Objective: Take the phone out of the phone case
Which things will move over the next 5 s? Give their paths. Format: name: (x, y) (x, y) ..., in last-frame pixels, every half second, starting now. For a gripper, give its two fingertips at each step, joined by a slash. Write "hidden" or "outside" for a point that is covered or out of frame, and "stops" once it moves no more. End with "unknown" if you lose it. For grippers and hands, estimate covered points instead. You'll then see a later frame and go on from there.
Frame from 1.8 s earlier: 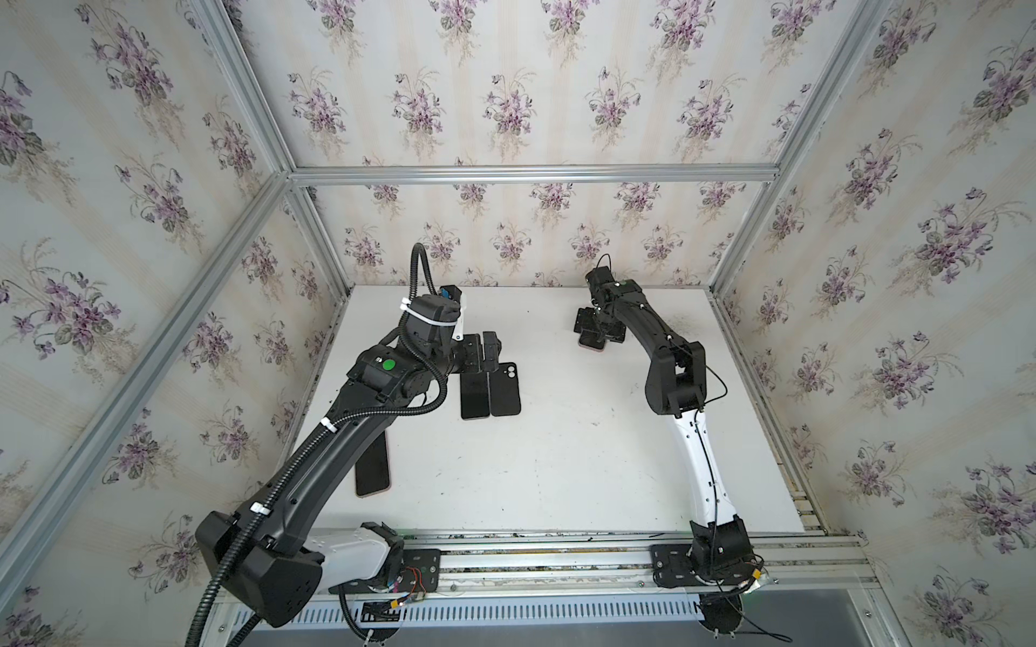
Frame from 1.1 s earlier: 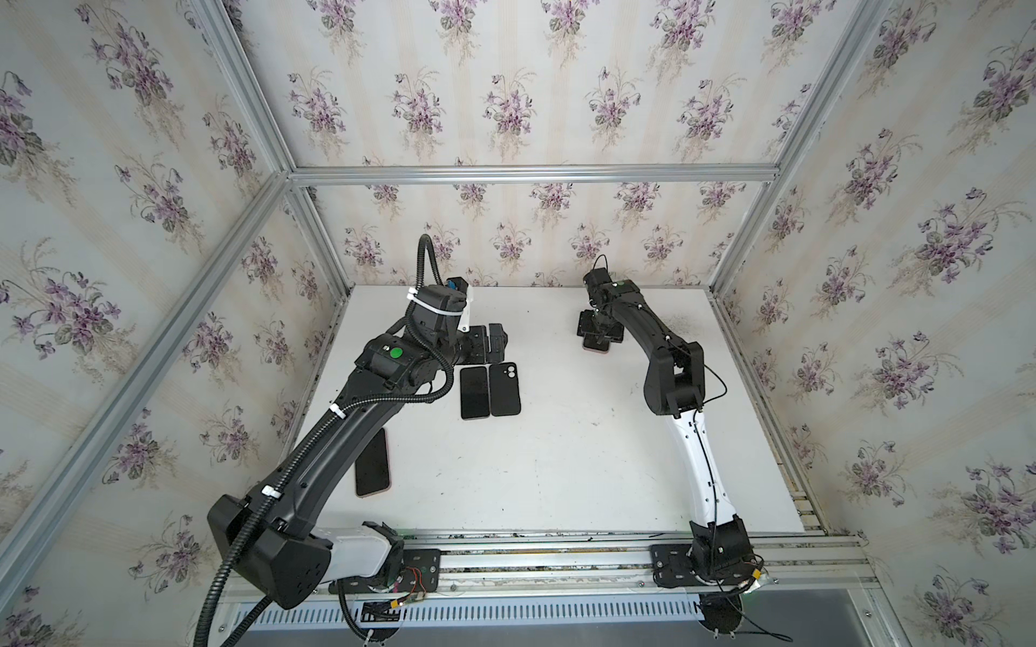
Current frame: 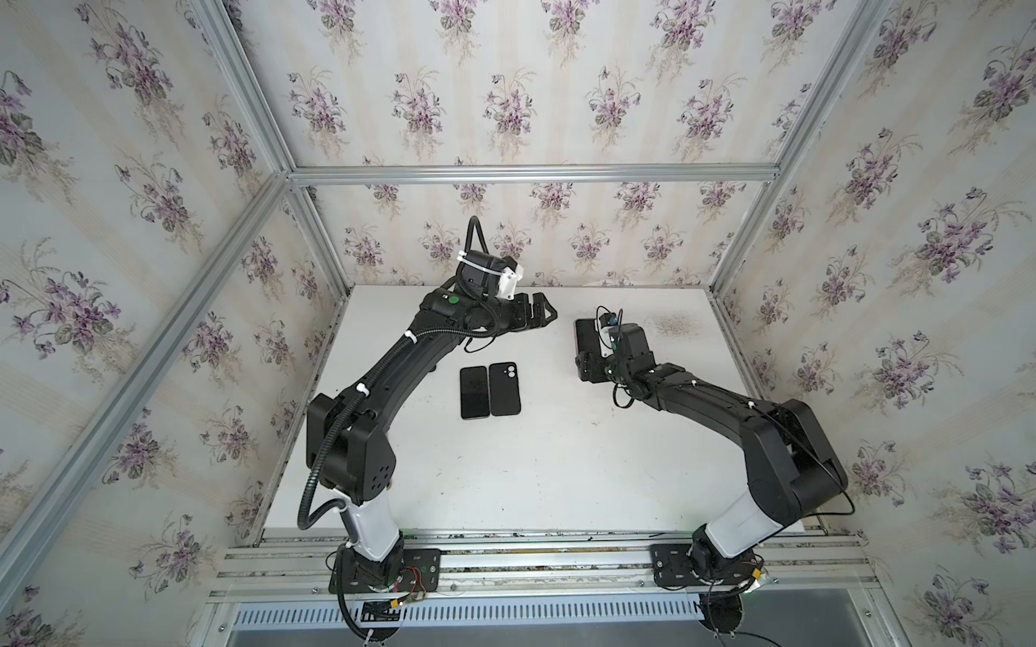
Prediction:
black smartphone: (589, 348) (571, 343) (560, 346) (557, 349) (539, 316) (530, 283) stops
pink phone case: (589, 348) (571, 343) (560, 346) (557, 349) (539, 316) (530, 284) stops
robot's left gripper: (522, 323)/(556, 315) (535, 330)/(563, 322) (539, 332)/(557, 326) (547, 332)/(550, 331) (527, 299)/(530, 298) (507, 264)/(509, 262) (507, 269)/(508, 266) stops
robot's right gripper: (578, 359)/(605, 357) (561, 359)/(587, 350) (549, 368)/(574, 356) (547, 369)/(572, 358) (551, 356)/(579, 345) (585, 340)/(613, 343) (583, 320)/(593, 335) (572, 311)/(573, 325) (557, 302)/(555, 310) (551, 307)/(550, 311) (550, 308)/(550, 310)

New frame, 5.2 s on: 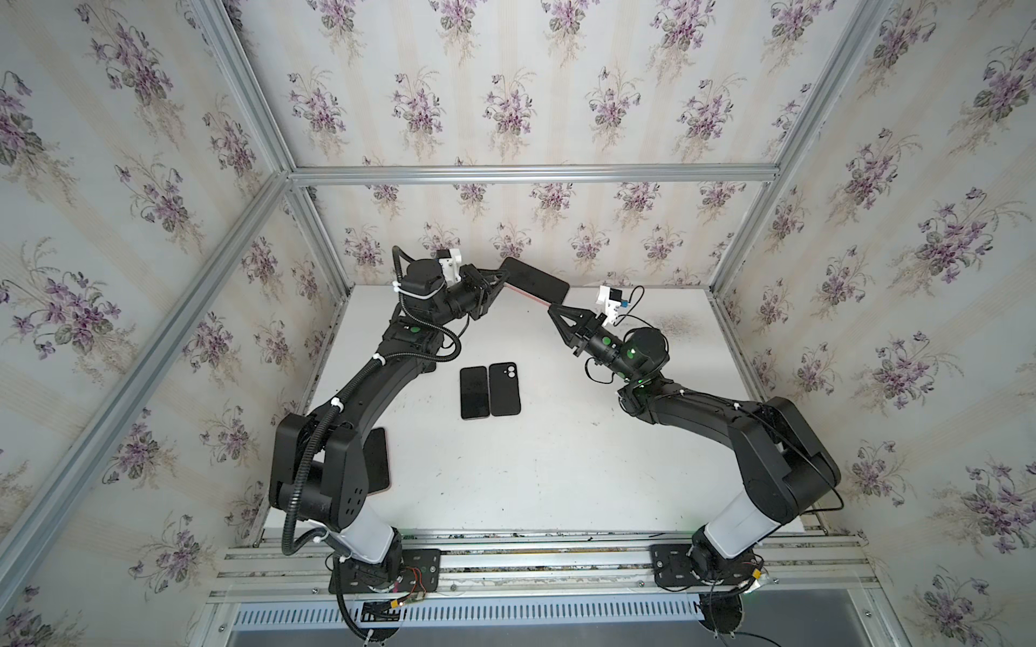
black smartphone: (533, 281) (540, 276) (548, 270) (542, 270) (542, 270) (542, 272) (542, 273) (547, 270) (554, 280) (544, 304) (542, 344)
pink phone case: (533, 283) (540, 278) (548, 272) (542, 272) (542, 272) (542, 273) (542, 275) (547, 272) (554, 281) (544, 304) (542, 344)
robot's left gripper: (508, 276)/(509, 273) (512, 269)/(512, 265) (517, 262)/(517, 258) (513, 261)/(514, 258) (513, 264)/(513, 261) (513, 265)/(513, 262) (513, 265)/(514, 262) (519, 262)/(520, 259) (525, 266)/(526, 262) (521, 284)/(524, 284) (526, 323)/(528, 325)
robot's right gripper: (550, 307)/(549, 309) (549, 307)/(549, 308) (565, 307)/(570, 304) (568, 306)/(567, 306) (567, 297)/(565, 299) (561, 298)/(559, 300) (559, 305)/(559, 305) (562, 305)/(563, 303) (574, 319)/(576, 318) (591, 349)/(606, 328) (576, 374)/(580, 354)

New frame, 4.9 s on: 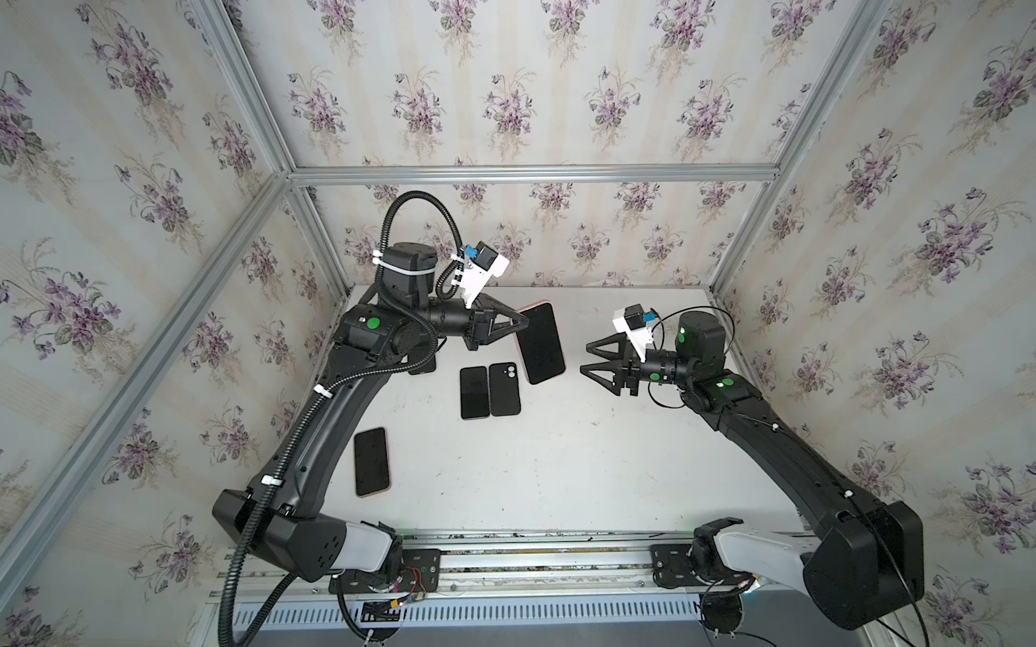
black smartphone: (541, 343) (544, 348) (544, 345) (545, 345) (550, 343) (558, 340) (559, 340) (555, 347) (549, 333) (551, 328) (553, 324)
robot's left gripper: (525, 319)/(527, 321) (530, 324)/(531, 327) (532, 321)/(533, 324) (533, 321)/(535, 324) (542, 316)/(543, 318) (564, 312)/(565, 314) (574, 309)/(575, 310) (568, 314)/(569, 314) (546, 300)/(547, 297) stops
robot's right gripper: (581, 369)/(587, 348) (566, 381)/(566, 364) (566, 379)/(566, 372) (565, 379)/(565, 374) (565, 381)/(564, 378) (560, 378)/(560, 375) (560, 377)/(560, 373) (566, 373)/(570, 360) (576, 366)/(584, 353) (557, 374)/(561, 361) (555, 370)/(561, 359)

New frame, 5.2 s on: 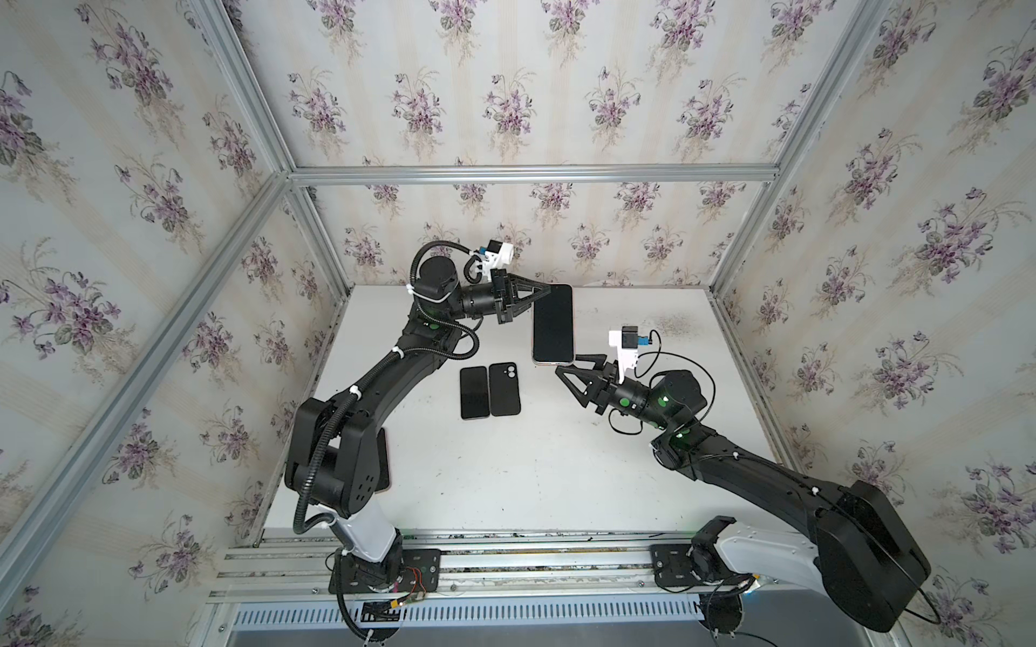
black smartphone: (554, 323) (554, 323) (554, 323) (554, 328) (554, 332) (554, 337) (557, 355) (561, 372) (558, 380) hidden hidden
pink phone case: (554, 325) (554, 325) (554, 325) (554, 330) (554, 334) (554, 338) (557, 359) (561, 378) (560, 385) hidden hidden
robot's left gripper: (550, 292)/(550, 290) (550, 292)/(550, 290) (550, 293)/(550, 291) (551, 299)/(551, 297) (552, 300)/(552, 297) (552, 306)/(552, 304) (553, 334)/(557, 326) (541, 345)/(558, 329) (544, 370)/(575, 378) (547, 376)/(573, 397) (554, 378)/(564, 388)
robot's right gripper: (557, 368)/(563, 358) (557, 368)/(562, 357) (558, 367)/(562, 357) (565, 358)/(570, 351) (566, 355)/(567, 352) (564, 362)/(565, 362) (569, 376)/(569, 376) (573, 388)/(574, 389) stops

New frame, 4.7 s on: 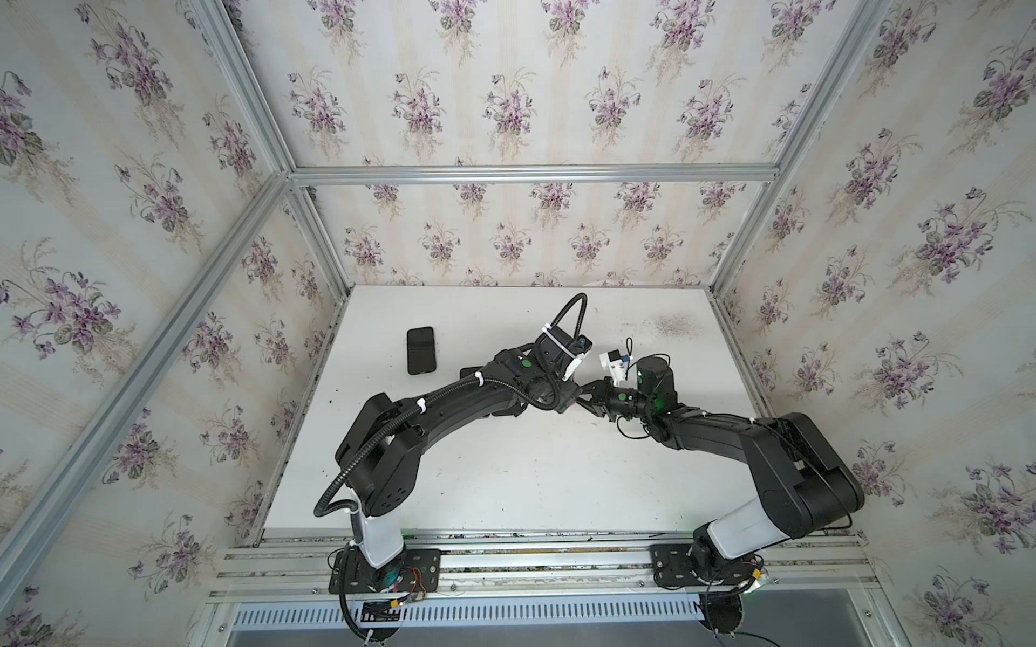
black smartphone: hidden hidden hidden hidden (542, 390) (541, 387) (538, 385) (536, 385) hidden (520, 388) (516, 388)
robot's left gripper: (549, 374)/(570, 395) (556, 387)/(561, 392) (554, 388)/(556, 390) (538, 381)/(540, 383) (544, 389)/(545, 392) (549, 393)/(551, 398) (545, 401)/(551, 413) (528, 381)/(550, 408) (464, 366)/(506, 377) (412, 363)/(456, 355) (390, 359)/(431, 349)
robot's right gripper: (569, 394)/(569, 395) (567, 394)/(568, 394) (567, 396)/(568, 397) (588, 404)/(589, 405) (594, 402)/(595, 403) (593, 400)/(594, 401) (591, 402)/(592, 403) (585, 405)/(586, 406) (575, 397)/(576, 398) (559, 399)/(560, 400) (547, 399)/(557, 406)

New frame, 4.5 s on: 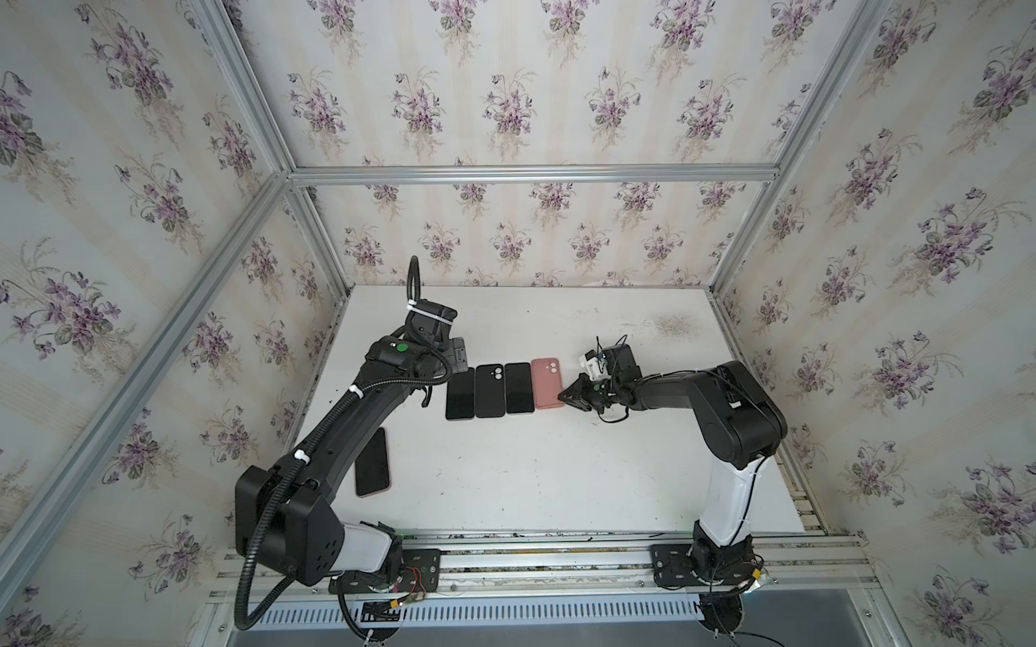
phone in dark case: hidden hidden hidden (421, 349) (421, 349) (420, 351) (417, 354) (421, 338) (461, 327) (490, 328) (494, 332)
robot's left gripper: (412, 363)/(456, 355) (390, 359)/(431, 349) (392, 346)/(429, 339) (404, 348)/(438, 340) (405, 350)/(438, 342) (405, 351)/(435, 343) (405, 352)/(431, 345) (409, 336)/(434, 326) (446, 320)/(473, 309) (474, 320)/(502, 311) (479, 323)/(507, 314)
robot's right gripper: (559, 399)/(560, 400) (547, 399)/(557, 406) (560, 385)/(583, 391) (547, 365)/(572, 368) (544, 358)/(568, 362) (537, 349)/(561, 354) (535, 346)/(557, 353) (535, 355)/(555, 360) (515, 349)/(530, 348) (502, 355)/(513, 353) (502, 345)/(508, 345)

